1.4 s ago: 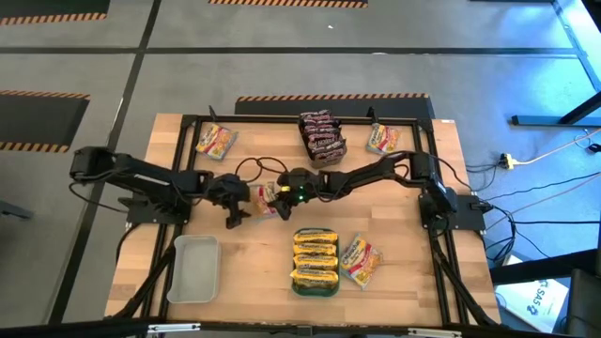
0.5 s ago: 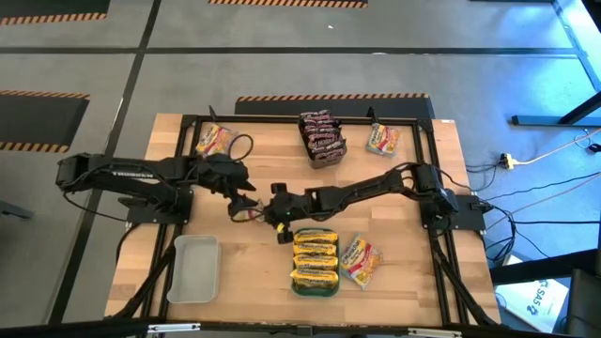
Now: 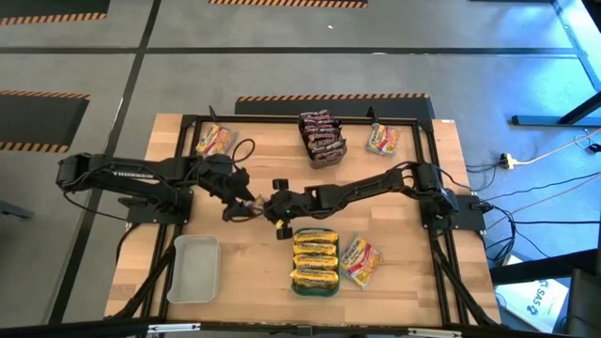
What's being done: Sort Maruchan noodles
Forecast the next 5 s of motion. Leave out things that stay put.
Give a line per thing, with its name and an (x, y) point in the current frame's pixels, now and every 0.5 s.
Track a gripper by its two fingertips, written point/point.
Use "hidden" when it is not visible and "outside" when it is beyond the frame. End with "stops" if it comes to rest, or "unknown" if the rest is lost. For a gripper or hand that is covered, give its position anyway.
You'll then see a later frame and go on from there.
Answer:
Maruchan noodle packet: (254, 206) (254, 203) (254, 201) (254, 198) (251, 199) (249, 202) (243, 206) (224, 219) (205, 226) (212, 215) (216, 207)
robot's left gripper: (257, 203)/(256, 215) (258, 203)/(259, 216) (256, 205)/(256, 212) (253, 199)/(253, 208) (254, 202)/(254, 212) (255, 200)/(255, 210) (229, 204)/(228, 216) (210, 207)/(205, 218) (200, 192)/(193, 204) (206, 185)/(202, 197) (222, 197)/(219, 217)
robot's right gripper: (265, 211)/(265, 204) (264, 211)/(264, 204) (268, 211)/(269, 197) (254, 215)/(257, 194) (256, 209)/(259, 193) (255, 209)/(257, 197) (249, 208)/(250, 207) (233, 218)/(233, 217) (210, 224)/(210, 223) (226, 217)/(226, 216) (229, 208)/(230, 207)

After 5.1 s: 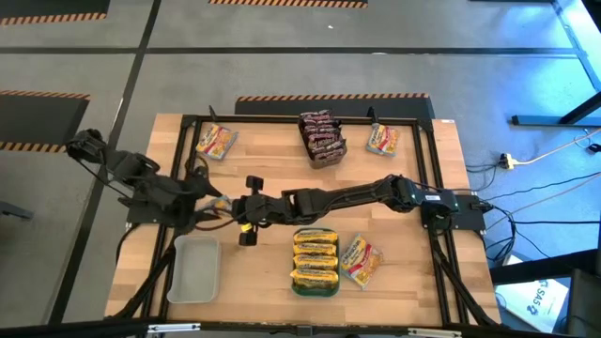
robot's left gripper: (225, 198)/(221, 218) (228, 206)/(227, 218) (220, 208)/(219, 215) (215, 210)/(214, 218) (216, 213)/(215, 220) (218, 210)/(217, 217) (220, 212)/(219, 220) (221, 213)/(220, 221) (221, 214)/(220, 222) (222, 211)/(221, 219) (212, 205)/(210, 220)
robot's right gripper: (229, 208)/(229, 207) (229, 213)/(229, 210) (250, 225)/(252, 208) (248, 230)/(250, 213) (244, 229)/(246, 211) (244, 221)/(246, 203) (239, 223)/(241, 205) (226, 219)/(229, 200) (222, 221)/(225, 202) (224, 219)/(226, 208) (226, 215)/(226, 211)

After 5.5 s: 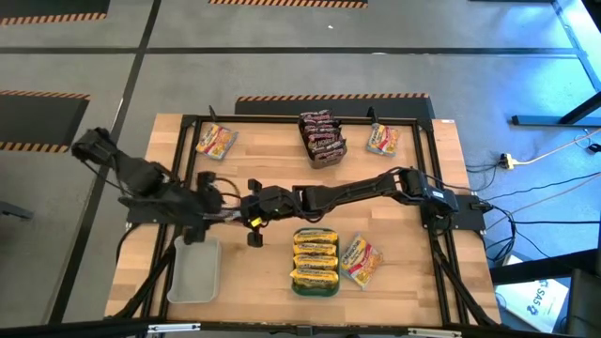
Maruchan noodle packet: (225, 211) (226, 212) (225, 208) (223, 211) (213, 217) (193, 235) (197, 242) (206, 243) (212, 242) (217, 241) (218, 241)
gray plastic container: (194, 269) (194, 269) (194, 269) (194, 269) (194, 269) (194, 269) (197, 268) (200, 265) (204, 260) (207, 256) (208, 254)
robot's left gripper: (226, 203)/(223, 220) (229, 211)/(226, 227) (228, 206)/(225, 222) (223, 211)/(223, 218) (199, 212)/(199, 218) (180, 237)/(179, 243) (192, 242)/(192, 249) (200, 241)/(199, 247) (209, 239)/(208, 245) (212, 240)/(211, 246) (214, 238)/(213, 244)
robot's right gripper: (229, 217)/(229, 214) (231, 215)/(232, 212) (228, 213)/(228, 210) (227, 220)/(227, 215) (259, 244)/(258, 228) (264, 246)/(264, 233) (261, 243)/(261, 230) (260, 243)/(260, 230) (256, 248)/(256, 235) (253, 260)/(252, 251) (242, 251)/(242, 250)

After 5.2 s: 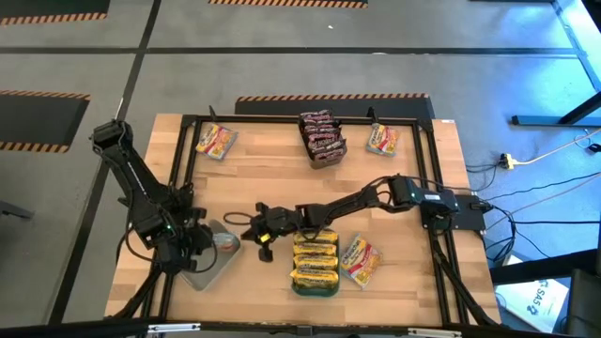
Maruchan noodle packet: (217, 241) (218, 241) (218, 238) (217, 231) (221, 226) (223, 223) stops
gray plastic container: (208, 254) (208, 254) (210, 248) (211, 244) (214, 237) (216, 233) stops
robot's left gripper: (214, 239)/(213, 245) (214, 239)/(213, 245) (218, 236)/(216, 242) (217, 233)/(215, 239) (221, 225)/(220, 230) (225, 216)/(223, 227) (228, 209)/(228, 220) (229, 220)/(228, 231) (247, 225)/(246, 237) (265, 185)/(267, 196) (246, 138)/(254, 147)
robot's right gripper: (242, 239)/(242, 238) (245, 241)/(245, 240) (241, 254)/(241, 253) (240, 228)/(240, 227) (241, 235)/(241, 234) (242, 240)/(242, 239) (245, 238)/(245, 237) (251, 234)/(251, 233) (295, 240)/(295, 238) (332, 207)/(332, 206) (337, 200)/(337, 199)

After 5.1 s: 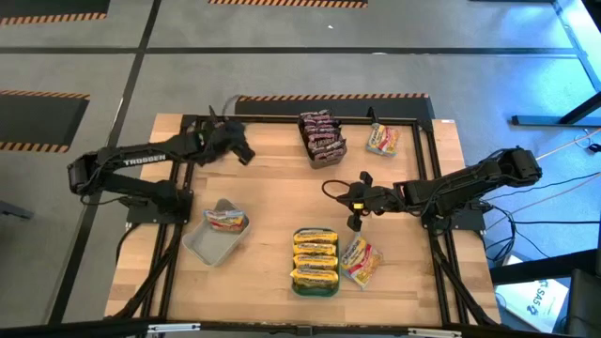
Maruchan noodle packet: (216, 141) (216, 141) (217, 142) (252, 164) (288, 184) (304, 193) (304, 195) (304, 194) (302, 194) (298, 196) (294, 198)
robot's left gripper: (238, 131)/(247, 139) (216, 136)/(226, 142) (213, 141)/(222, 148) (245, 158)/(251, 167) (281, 181)/(283, 192) (303, 185)/(304, 197) (287, 186)/(288, 198) (294, 191)/(295, 202) (293, 190)/(296, 201) (290, 181)/(293, 196) (292, 186)/(293, 202)
robot's right gripper: (337, 200)/(337, 199) (337, 200)/(337, 199) (336, 200)/(337, 199) (330, 192)/(331, 191) (329, 187)/(329, 186) (327, 191)/(334, 183) (318, 196)/(325, 189) (310, 199)/(316, 194) (307, 198)/(310, 195) (307, 204)/(308, 199) (295, 208)/(295, 202)

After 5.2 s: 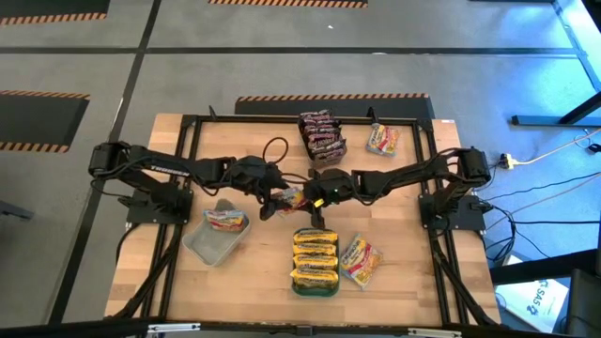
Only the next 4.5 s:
robot's left gripper: (291, 190)/(292, 206) (288, 197)/(288, 206) (278, 192)/(278, 200) (277, 203)/(278, 213) (281, 209)/(282, 219) (280, 184)/(281, 194) (282, 194)/(283, 204) (283, 194)/(284, 203) stops
robot's right gripper: (292, 208)/(292, 202) (296, 211)/(296, 201) (304, 210)/(304, 198) (301, 197)/(303, 191) (302, 203)/(302, 202) (314, 201)/(314, 200) (316, 200)/(316, 199) (319, 211)/(320, 209) (332, 204)/(336, 200) (323, 198)/(330, 195)

